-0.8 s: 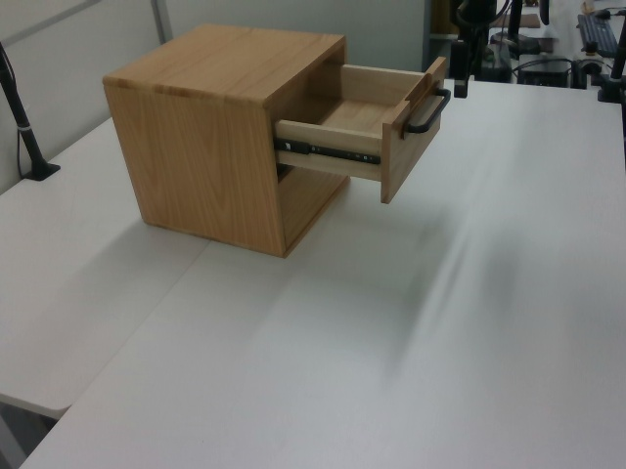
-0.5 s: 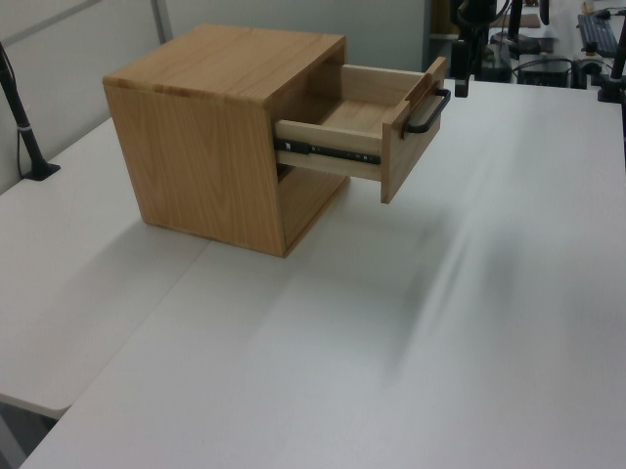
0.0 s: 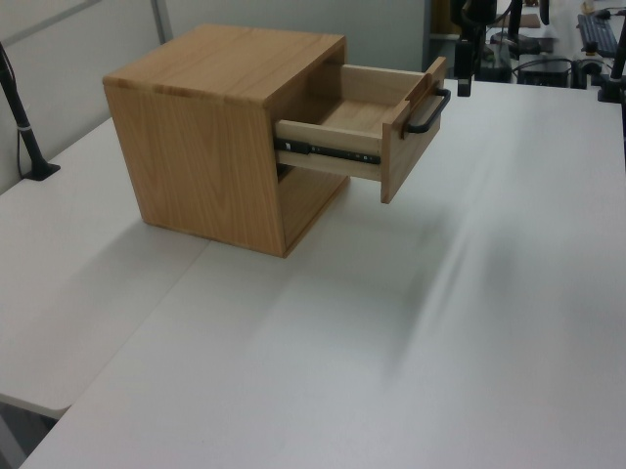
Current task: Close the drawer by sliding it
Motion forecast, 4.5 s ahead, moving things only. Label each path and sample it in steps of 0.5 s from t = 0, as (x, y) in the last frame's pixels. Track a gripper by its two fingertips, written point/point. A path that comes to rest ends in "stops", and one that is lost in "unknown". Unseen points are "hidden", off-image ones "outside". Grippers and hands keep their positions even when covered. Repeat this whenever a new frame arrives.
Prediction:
wooden drawer with black handle: (365, 126) (365, 126) (365, 126) (365, 126) (365, 126) (349, 124) (322, 119) (286, 114) (266, 111) (264, 110)
gripper: (474, 75)/(464, 96) (471, 82)/(463, 104) (470, 81)/(462, 101) (467, 92)/(464, 99) (464, 106)/(464, 107) (439, 126)/(439, 126) (396, 123)/(396, 123) (347, 124)/(347, 124) (320, 128)/(320, 129) (336, 121)/(336, 121)

